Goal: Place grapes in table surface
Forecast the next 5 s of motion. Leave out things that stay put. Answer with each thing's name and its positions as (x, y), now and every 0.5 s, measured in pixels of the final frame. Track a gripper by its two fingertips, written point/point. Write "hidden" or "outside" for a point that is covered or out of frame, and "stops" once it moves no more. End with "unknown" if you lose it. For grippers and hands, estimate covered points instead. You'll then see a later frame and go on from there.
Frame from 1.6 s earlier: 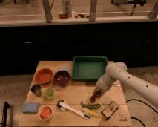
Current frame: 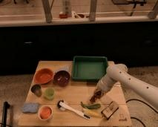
robot's right gripper: (99, 97)/(95, 94) (101, 99)/(93, 93) (105, 100)/(90, 90) (105, 100)/(90, 90) (105, 99)/(90, 89) (105, 98)/(90, 89) stops

